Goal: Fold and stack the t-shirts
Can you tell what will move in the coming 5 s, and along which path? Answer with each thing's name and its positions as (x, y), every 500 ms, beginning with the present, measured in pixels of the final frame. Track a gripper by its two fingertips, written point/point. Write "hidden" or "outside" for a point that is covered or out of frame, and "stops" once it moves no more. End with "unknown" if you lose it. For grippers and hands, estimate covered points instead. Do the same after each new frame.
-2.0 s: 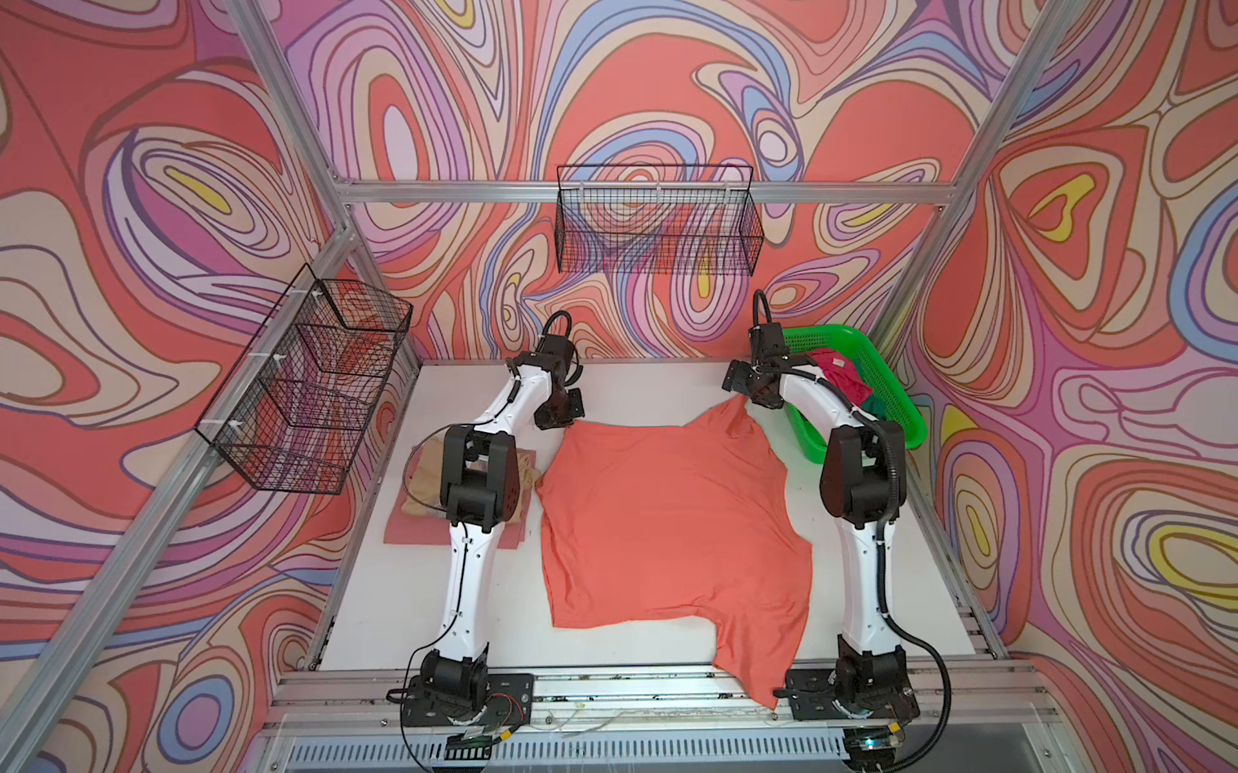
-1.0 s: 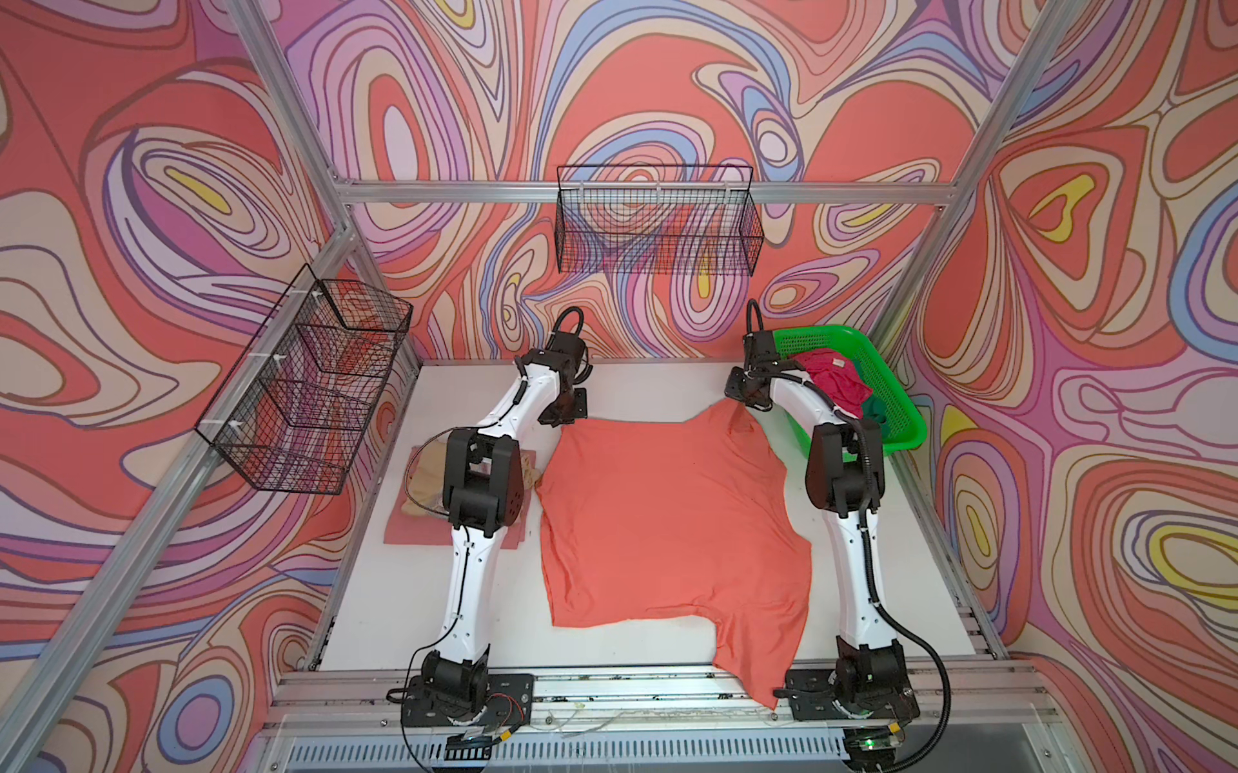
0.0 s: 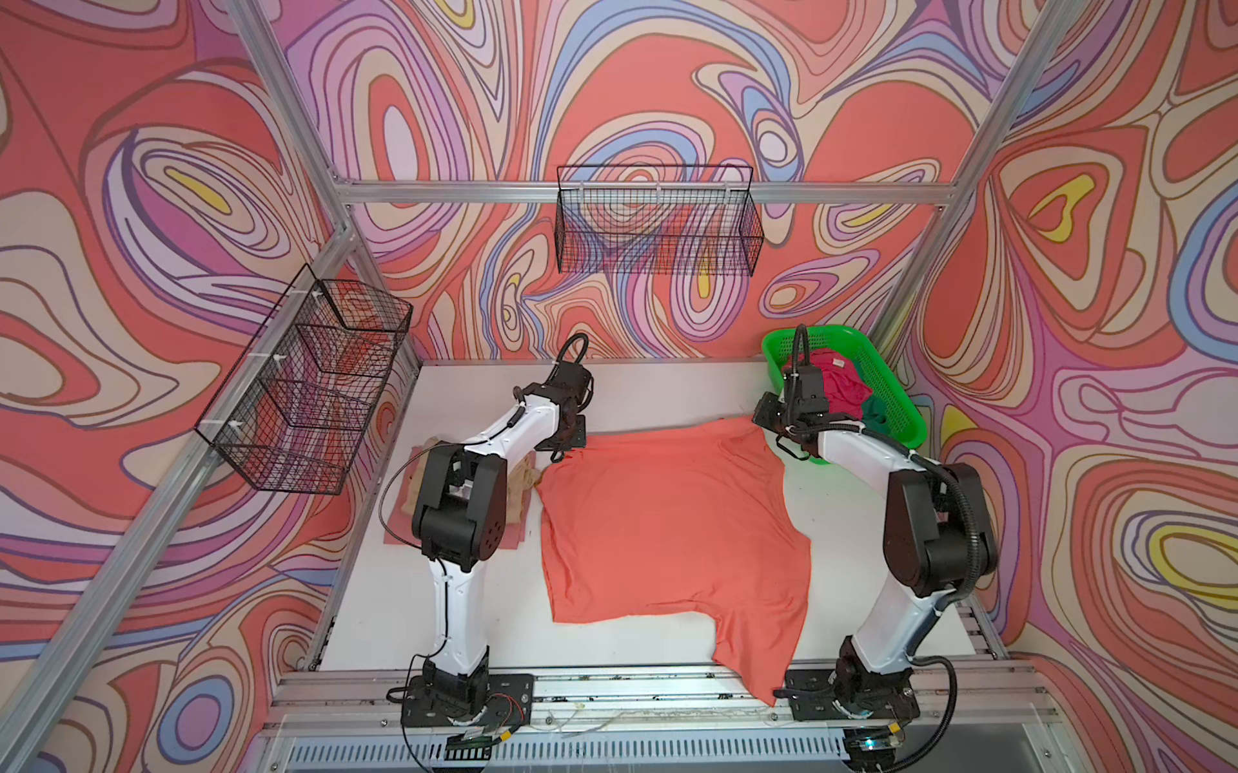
robot's left gripper: (561, 443)/(562, 443) (564, 465)/(564, 465) (555, 477)/(570, 475) (539, 474)/(578, 464) (508, 467)/(557, 452) (507, 477)/(556, 465) (510, 478)/(559, 466) stops
robot's right gripper: (764, 410)/(764, 410) (766, 429)/(766, 429) (761, 457)/(761, 457) (751, 458)/(778, 467) (724, 450)/(745, 455) (722, 470)/(727, 471) (722, 481)/(722, 481) (704, 524)/(724, 526) (745, 469)/(772, 479) (730, 485)/(753, 495) (726, 509)/(746, 519)

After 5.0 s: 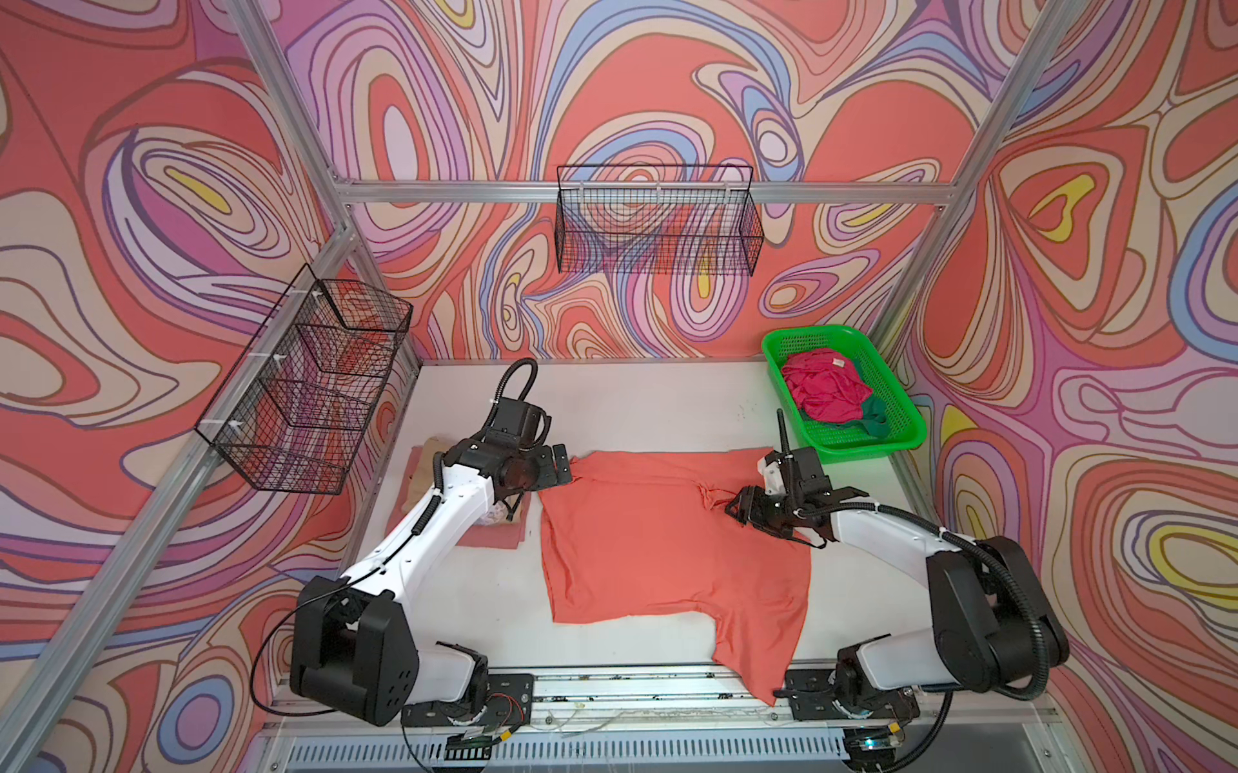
robot's left gripper: (517, 481)/(565, 468) (517, 481)/(565, 468) (515, 479)/(562, 467) (515, 480)/(563, 467) (515, 479)/(562, 466) (515, 478)/(562, 467) (515, 478)/(561, 466) (528, 459)/(570, 443) (563, 471)/(591, 458) (580, 461)/(584, 459) (577, 455)/(578, 454)
robot's right gripper: (726, 509)/(746, 519) (732, 479)/(753, 487) (714, 486)/(736, 492) (710, 490)/(733, 496) (725, 494)/(746, 499) (705, 518)/(725, 523) (698, 474)/(718, 478) (708, 476)/(726, 482) stops

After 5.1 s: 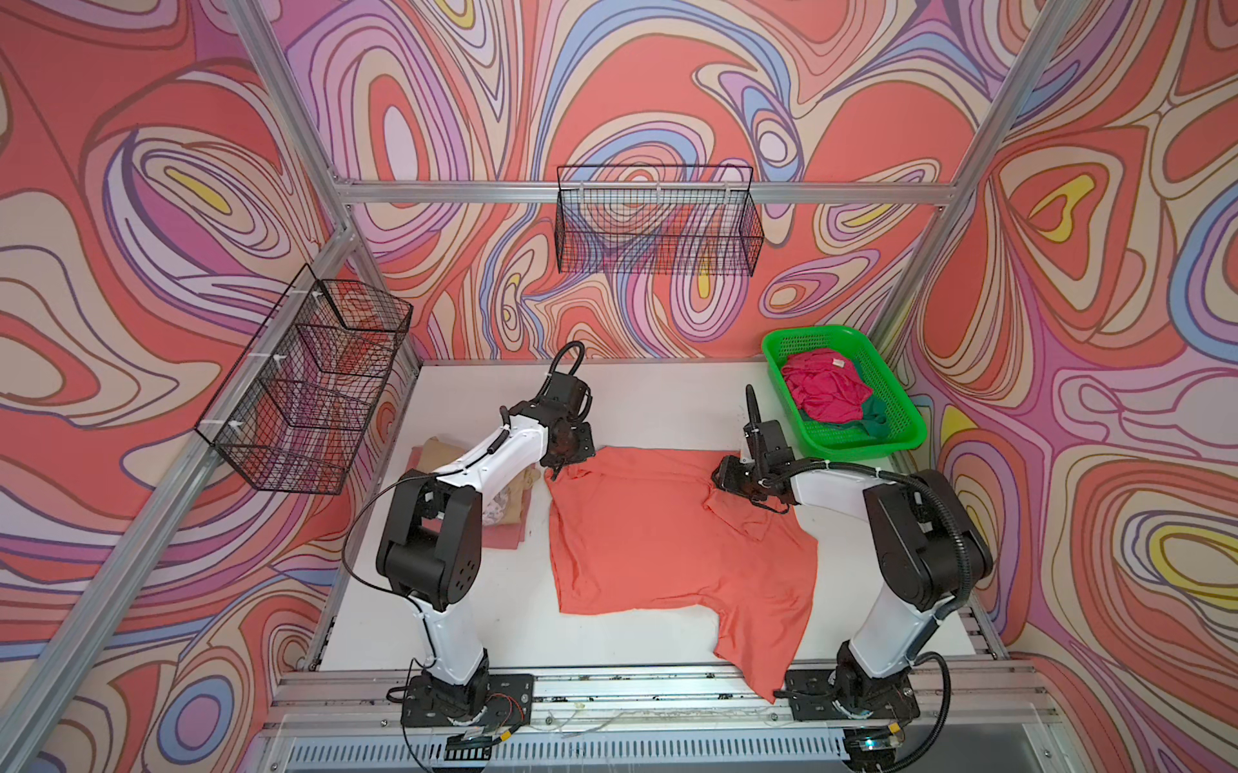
robot's left gripper: (574, 454)/(581, 453) (569, 464)/(588, 460) (578, 461)/(579, 460) (584, 470)/(585, 470) (541, 474)/(571, 477) (541, 458)/(577, 452) (553, 462)/(586, 450) (574, 459)/(591, 453) (566, 459)/(567, 459) (555, 463)/(560, 462) (540, 459)/(565, 452)
robot's right gripper: (712, 477)/(728, 483) (712, 477)/(728, 483) (712, 477)/(728, 483) (713, 478)/(729, 483) (713, 481)/(729, 486) (653, 454)/(668, 458) (640, 469)/(654, 472) (640, 469)/(654, 472) (644, 467)/(658, 470) (646, 468)/(662, 471) (688, 470)/(706, 475)

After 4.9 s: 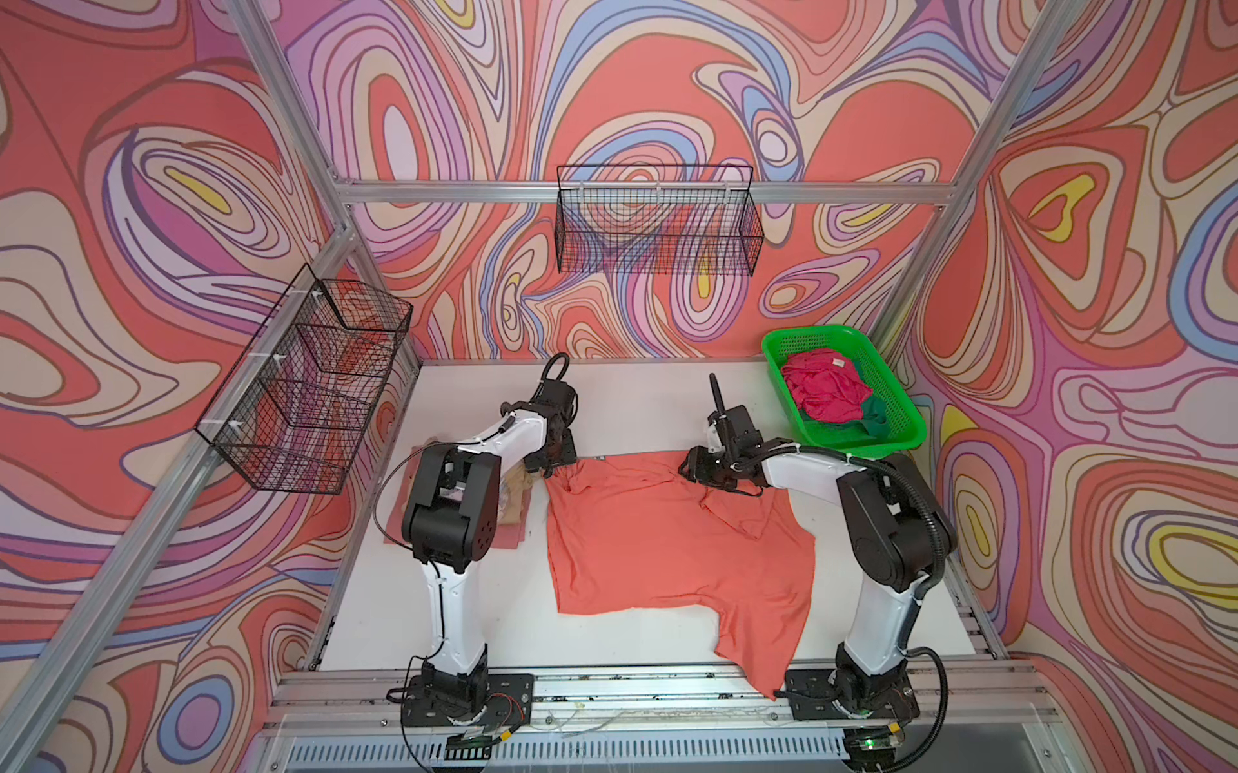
coral t-shirt: (685, 543) (685, 541) (686, 536) (683, 520) stops
robot's left gripper: (540, 464)/(565, 458) (549, 454)/(577, 446) (567, 466)/(593, 461) (565, 444)/(591, 440) (551, 409)/(594, 397) (526, 513)/(568, 489) (539, 582)/(571, 555) (555, 574)/(569, 563) (560, 565)/(566, 561) (558, 557)/(559, 556) (548, 561)/(549, 560)
robot's right gripper: (678, 471)/(696, 476) (710, 470)/(729, 477) (724, 476)/(744, 485) (720, 463)/(738, 472) (727, 454)/(755, 467) (758, 525)/(802, 546) (756, 591)/(799, 612) (751, 609)/(791, 629) (748, 631)/(786, 648) (745, 648)/(774, 660) (760, 648)/(760, 648)

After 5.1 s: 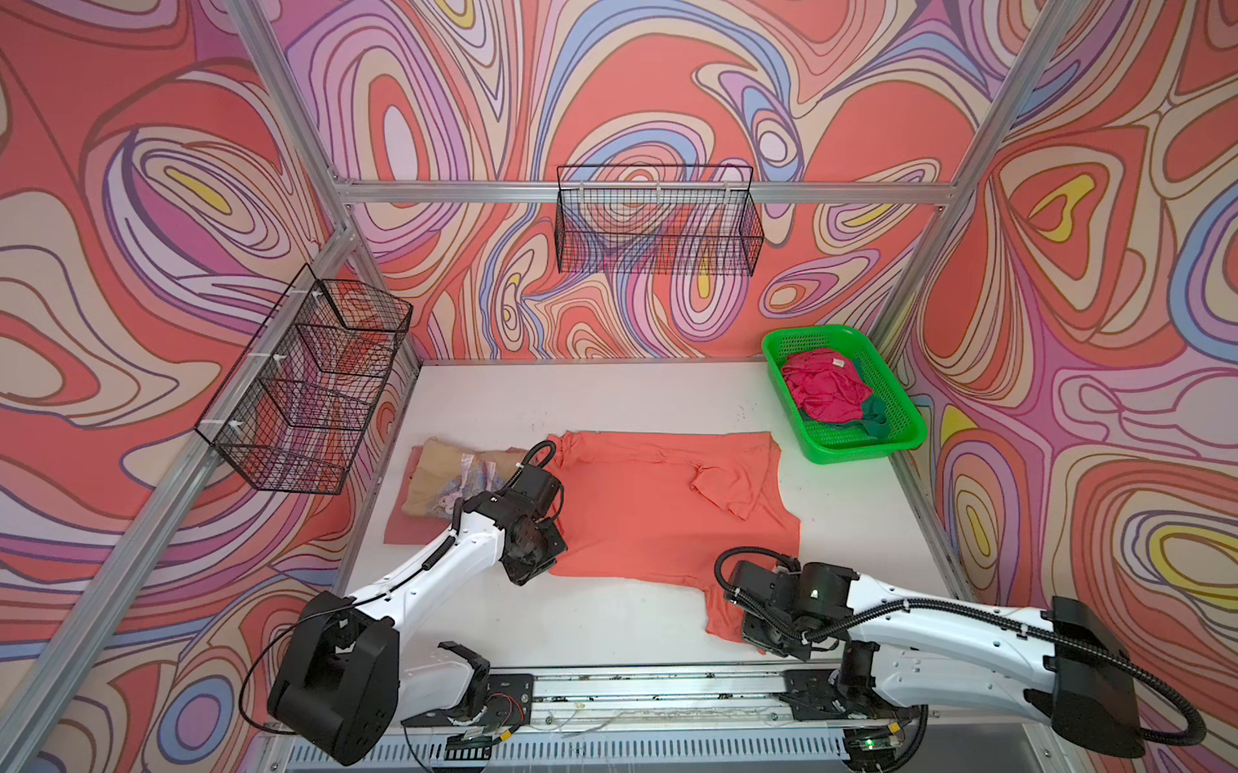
robot's left gripper: (548, 564)/(549, 563) (540, 555)/(541, 555) (544, 533)/(544, 533) (541, 547)/(542, 547) (550, 516)/(550, 516) (558, 506)/(558, 506) (561, 504)/(562, 504) (553, 493)/(574, 493) (520, 467)/(571, 458) (519, 485)/(570, 477) (525, 487)/(574, 479)
robot's right gripper: (760, 637)/(760, 637) (786, 558)/(786, 558) (817, 513)/(817, 513) (814, 511)/(814, 511) (799, 499)/(799, 499) (789, 497)/(789, 497) (784, 498)/(784, 498) (781, 497)/(782, 497) (756, 474)/(780, 487) (735, 499)/(752, 513) (724, 460)/(735, 468)

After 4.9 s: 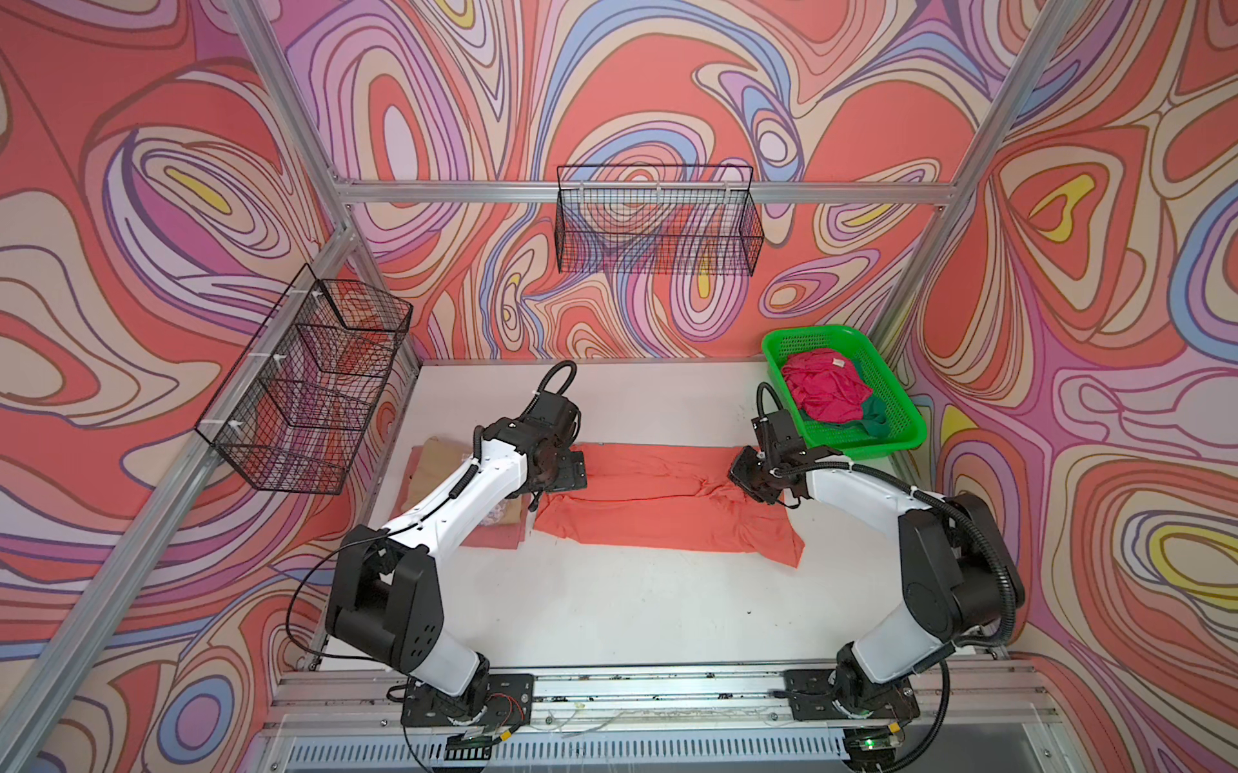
robot's left gripper: (525, 486)/(574, 479) (527, 488)/(576, 480) (542, 474)/(590, 464) (560, 463)/(605, 454) (560, 455)/(604, 449) (559, 467)/(601, 462) (562, 507)/(606, 496) (583, 563)/(628, 542) (554, 518)/(597, 491) (551, 522)/(596, 502) (568, 494)/(597, 482)
robot's right gripper: (729, 474)/(739, 483) (715, 432)/(734, 446) (724, 488)/(743, 501) (722, 459)/(741, 471) (723, 455)/(746, 467) (717, 442)/(740, 452) (702, 410)/(725, 417) (678, 407)/(703, 408) (680, 386)/(710, 388) (693, 418)/(716, 422) (694, 476)/(717, 484)

